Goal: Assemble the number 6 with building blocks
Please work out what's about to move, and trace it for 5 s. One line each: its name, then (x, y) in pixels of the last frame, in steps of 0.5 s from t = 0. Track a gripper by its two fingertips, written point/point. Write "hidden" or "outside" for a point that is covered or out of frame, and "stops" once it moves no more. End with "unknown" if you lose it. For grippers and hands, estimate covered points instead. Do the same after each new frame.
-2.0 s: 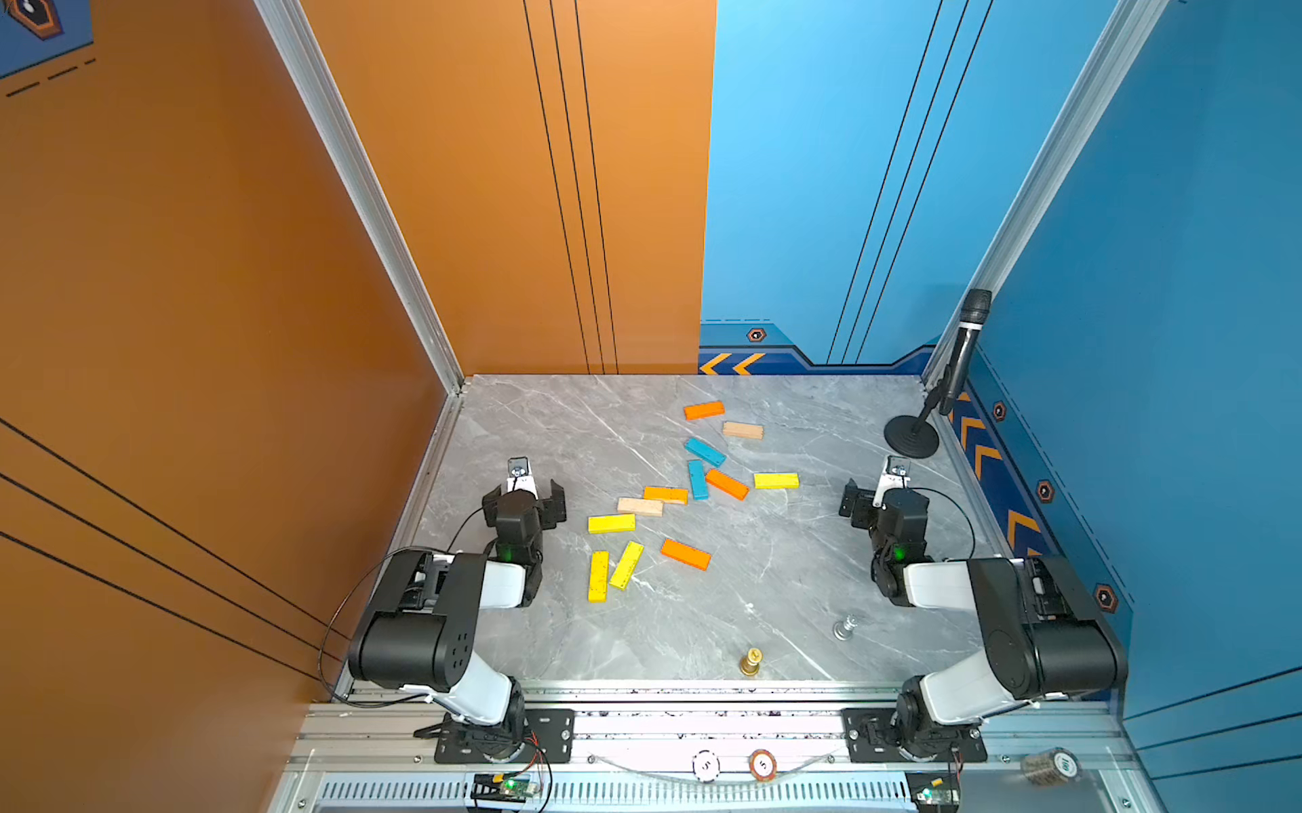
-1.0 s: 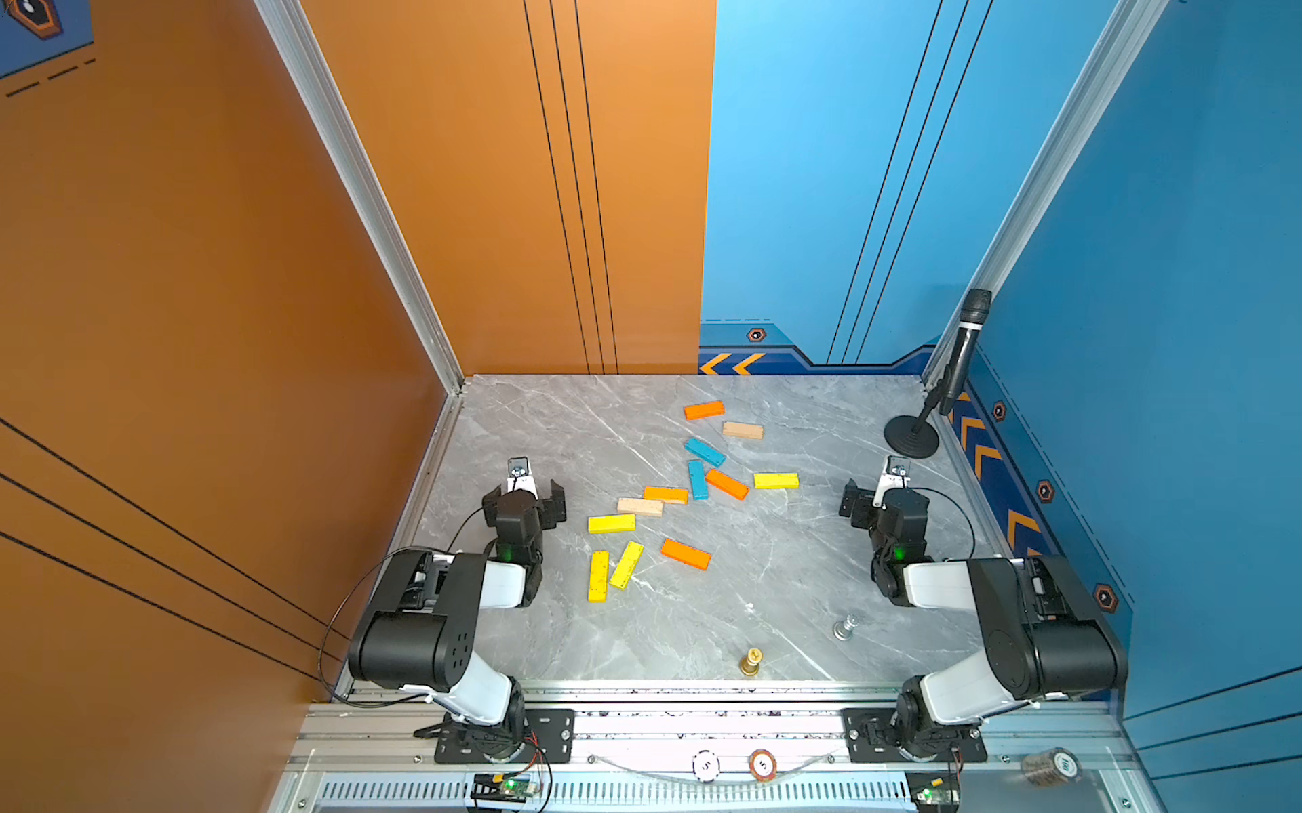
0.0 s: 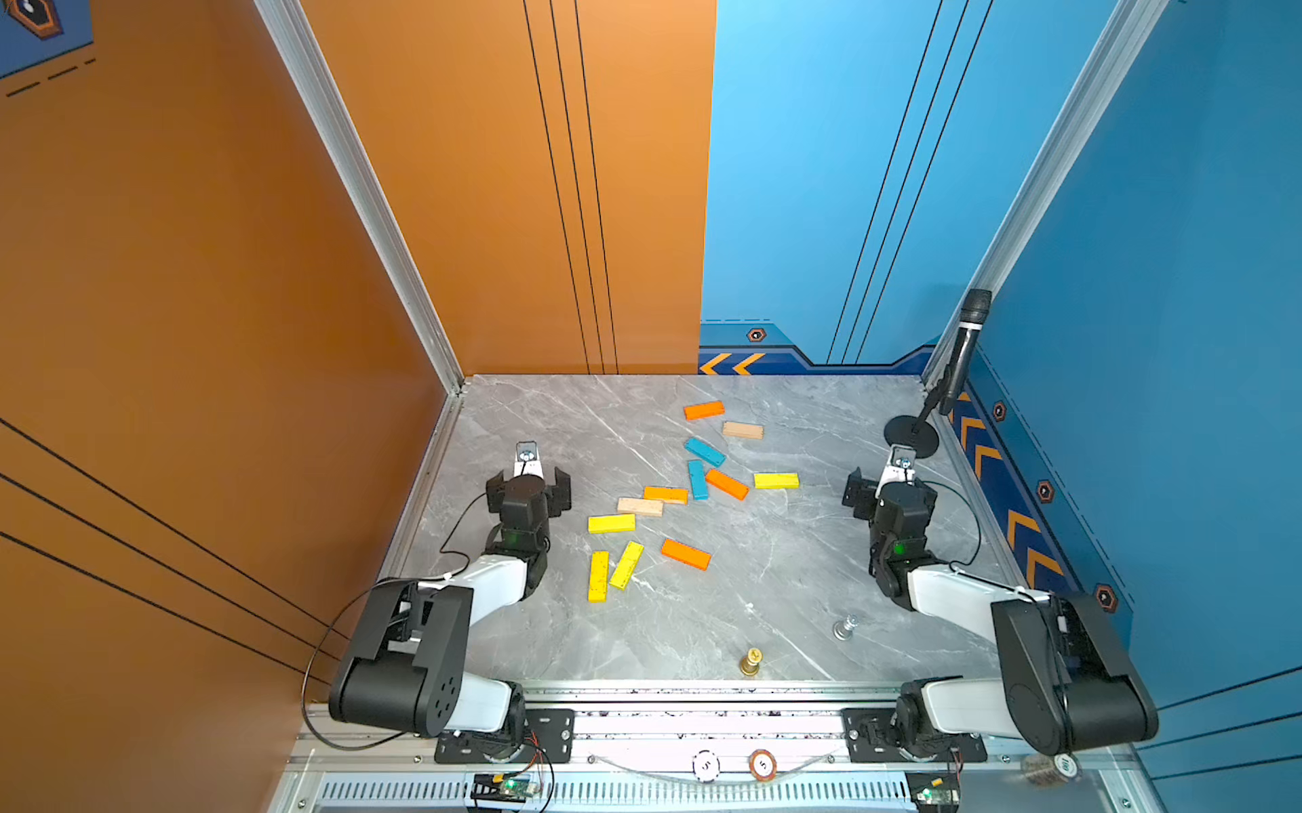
yellow block: (775, 480) hidden hidden (775, 480) (775, 480) hidden (777, 480) (792, 475) (810, 470) (810, 470) hidden
robot's left gripper: (505, 474)/(555, 471) (510, 430)/(563, 425) (535, 448)/(586, 443) (567, 465)/(616, 464) (574, 471)/(622, 470) (584, 474)/(632, 474) (585, 475)/(633, 475) (585, 475)/(633, 475) (585, 475)/(633, 475) (581, 474)/(629, 473) (574, 472)/(622, 470)
robot's right gripper: (860, 470)/(912, 481) (870, 458)/(923, 475) (796, 461)/(846, 470) (731, 468)/(770, 461) (748, 474)/(791, 466) (753, 486)/(797, 482) (756, 478)/(798, 477) (779, 471)/(820, 471) (784, 455)/(827, 454) (729, 461)/(764, 444) (719, 495)/(743, 479)

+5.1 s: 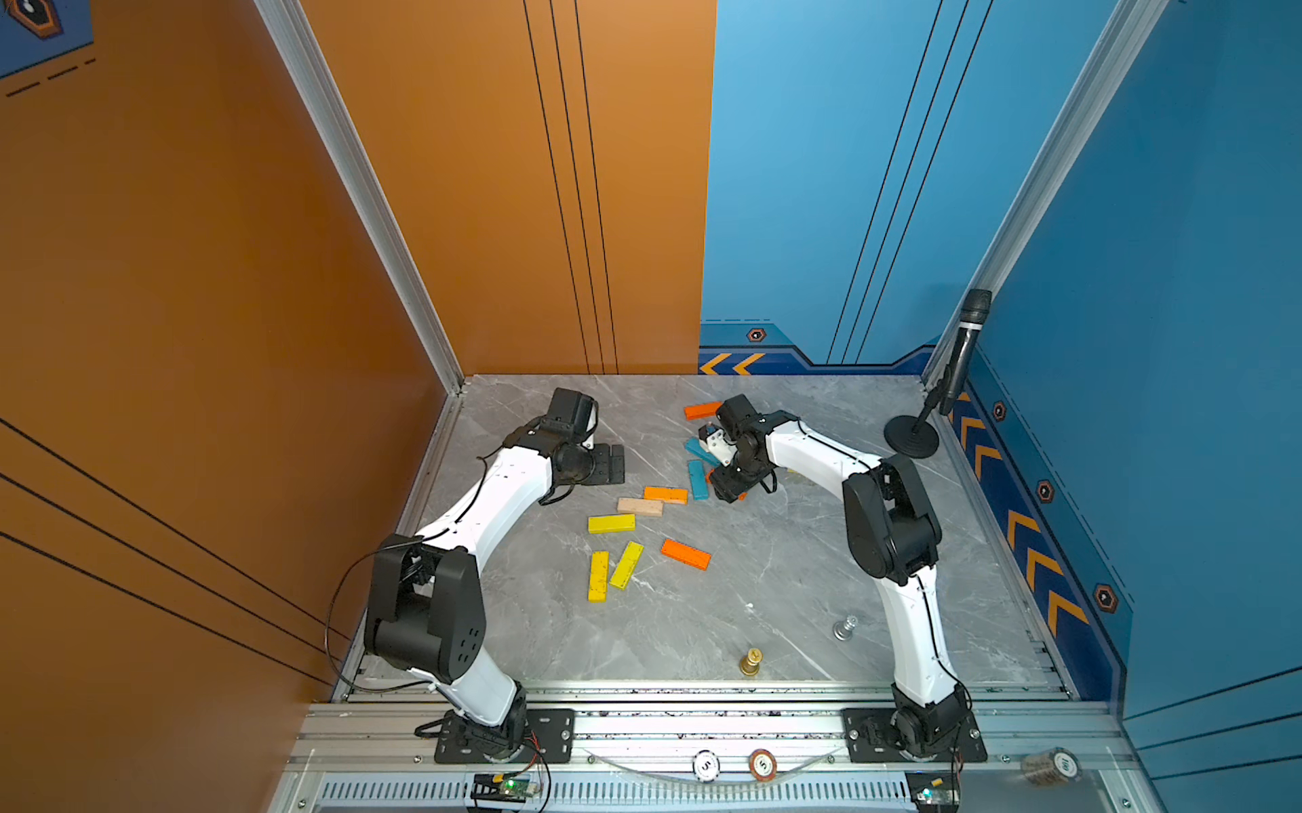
orange block: (728, 486) (731, 486) (759, 492) (767, 487) (775, 482) stops
robot's left gripper: (574, 472)/(621, 469) (573, 472)/(620, 469) (575, 473)/(622, 469) (579, 474)/(626, 471) (582, 475)/(630, 472) (592, 477)/(640, 477) stops
robot's right gripper: (719, 496)/(739, 481) (724, 494)/(733, 487) (754, 497)/(764, 493) (775, 485)/(787, 485) (774, 462)/(804, 463) (812, 473)/(843, 479) (816, 481)/(844, 486) (819, 478)/(841, 481) (817, 475)/(839, 478) (781, 449)/(810, 451) (726, 425)/(767, 429)

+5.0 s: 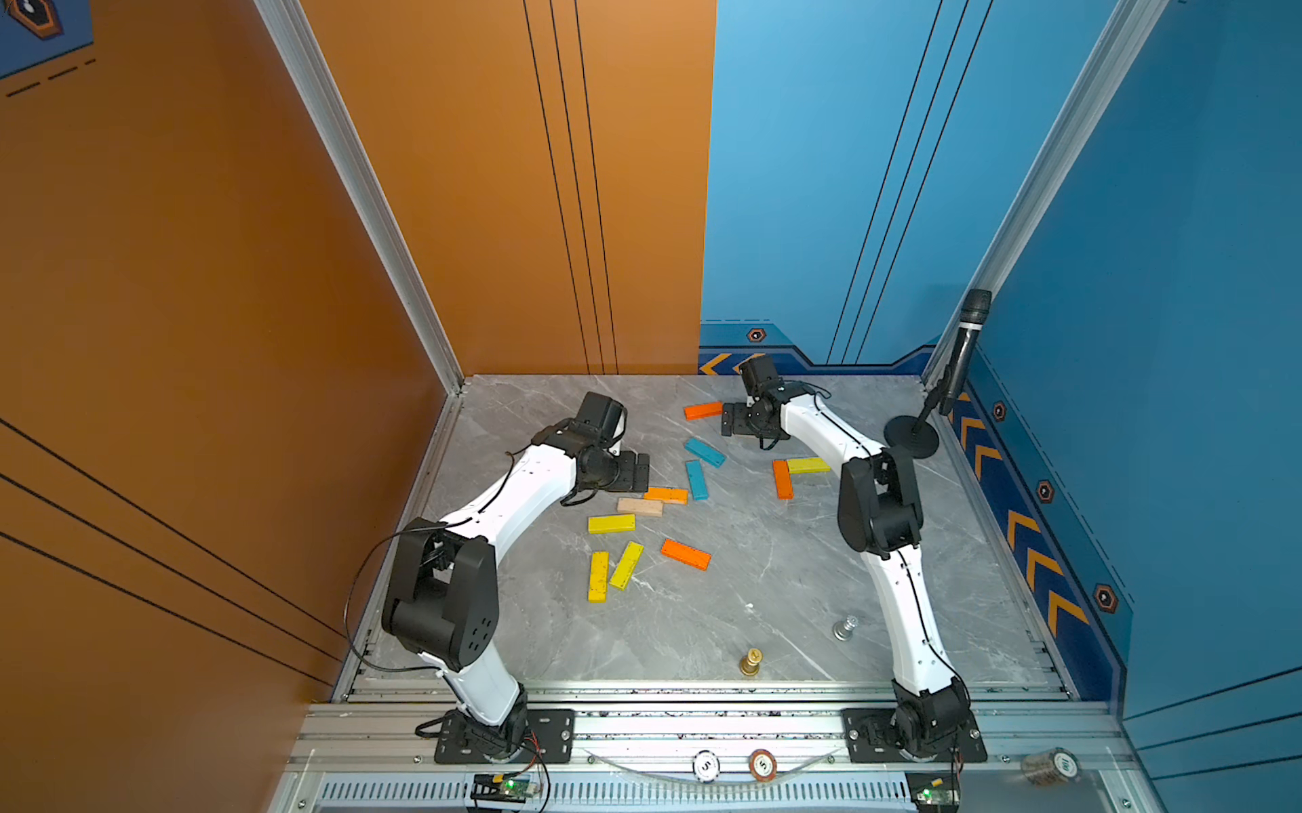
tan wooden block: hidden hidden hidden hidden hidden (720, 490) (718, 490) (715, 490) (723, 492) (758, 509) (790, 528)
robot's left gripper: (600, 479)/(647, 479) (600, 479)/(647, 479) (601, 480)/(647, 480) (601, 480)/(647, 480) (600, 478)/(647, 479) (599, 475)/(646, 475) (583, 467)/(630, 464) (579, 465)/(628, 460) (577, 464)/(625, 459) (579, 465)/(627, 460) (592, 470)/(640, 467)
robot's right gripper: (726, 425)/(767, 429) (716, 419)/(756, 422) (720, 429)/(759, 430) (719, 445)/(756, 442) (707, 485)/(747, 473) (699, 469)/(742, 463) (701, 468)/(734, 479) (707, 487)/(731, 497) (714, 495)/(726, 497) (754, 505)/(766, 502) (786, 537)/(799, 535)

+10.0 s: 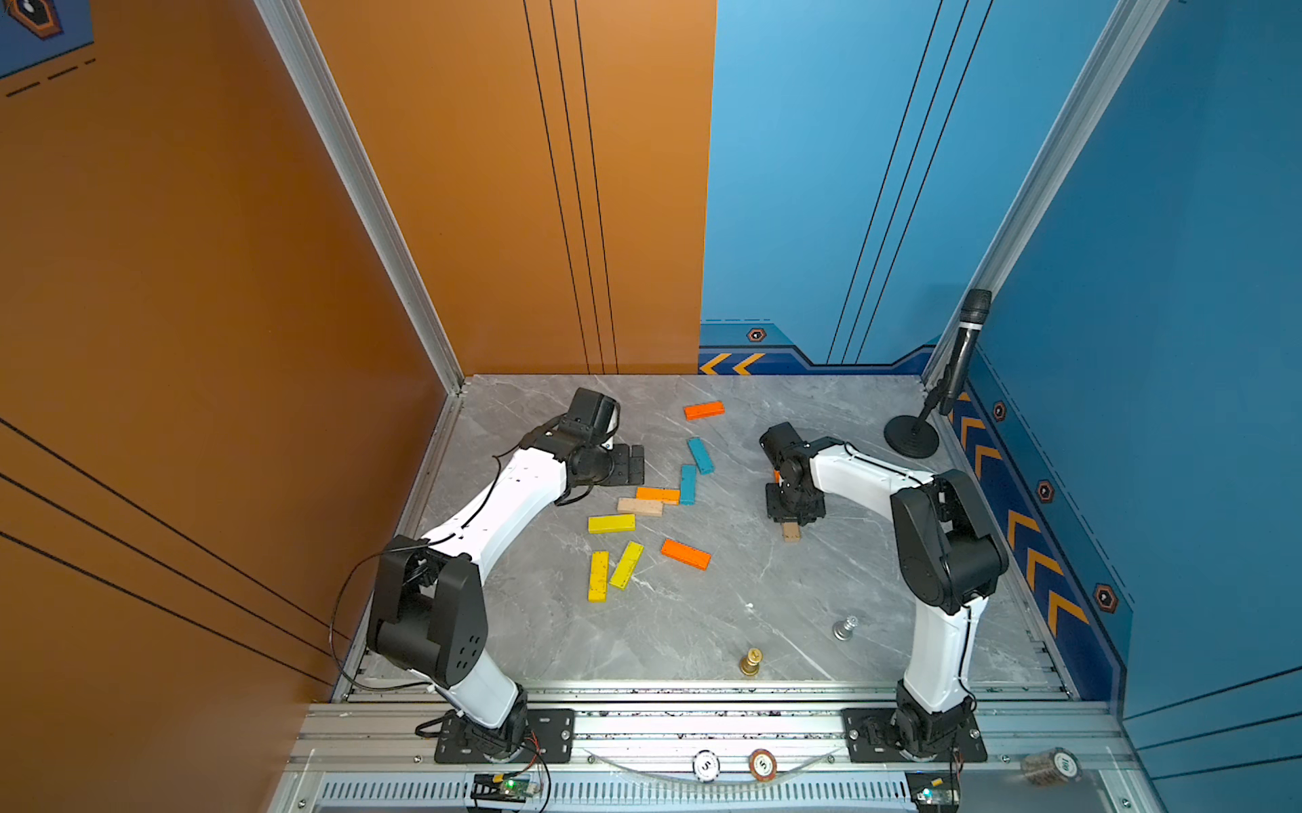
robot's left gripper: (594, 472)/(642, 470) (594, 472)/(642, 470) (595, 473)/(643, 471) (630, 460)/(676, 468) (677, 420)/(718, 423) (674, 412)/(708, 395) (684, 399)/(707, 377) (699, 413)/(723, 394) (705, 435)/(734, 425) (651, 399)/(691, 391) (547, 455)/(595, 442)
robot's right gripper: (781, 518)/(796, 519) (779, 516)/(795, 517) (774, 509)/(807, 510) (806, 479)/(842, 486) (812, 485)/(847, 494) (818, 487)/(853, 496) (818, 488)/(852, 498) (821, 488)/(856, 498) (820, 481)/(855, 491) (751, 446)/(785, 451) (696, 446)/(729, 447)

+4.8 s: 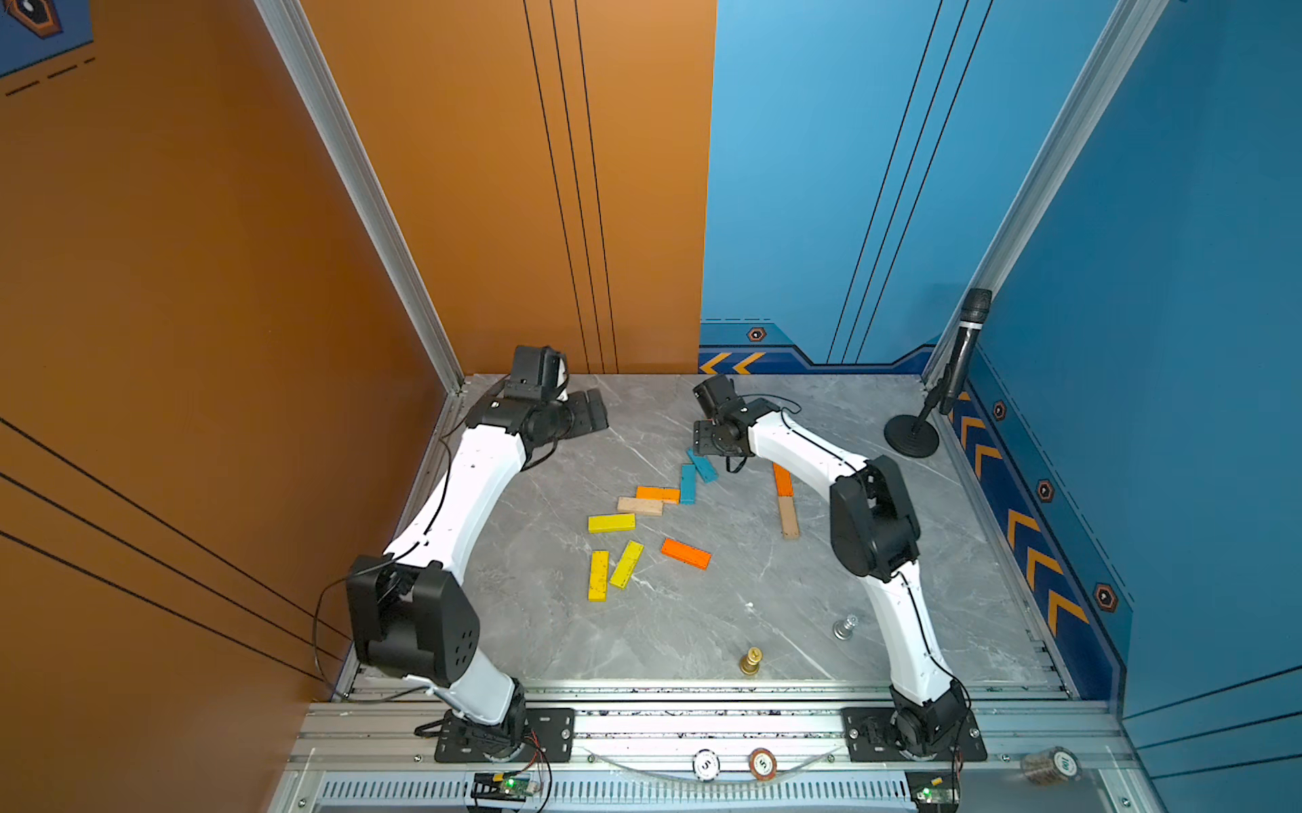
orange block: hidden hidden hidden hidden hidden hidden (730, 470) (730, 471) (733, 470) (806, 489) (834, 504)
robot's left gripper: (560, 426)/(606, 413) (548, 462)/(596, 450) (550, 461)/(598, 450) (546, 460)/(592, 448) (544, 461)/(591, 448) (543, 459)/(589, 446) (543, 460)/(588, 446) (543, 460)/(588, 445) (542, 460)/(587, 445) (550, 461)/(595, 447) (562, 462)/(607, 450)
robot's right gripper: (702, 442)/(736, 444) (699, 437)/(732, 439) (703, 424)/(732, 430) (707, 421)/(727, 426) (711, 422)/(721, 425) (728, 459)/(740, 461) (719, 471)/(745, 472) (717, 464)/(741, 466) (726, 467)/(738, 468) (791, 469)/(803, 473) (834, 499)/(843, 509)

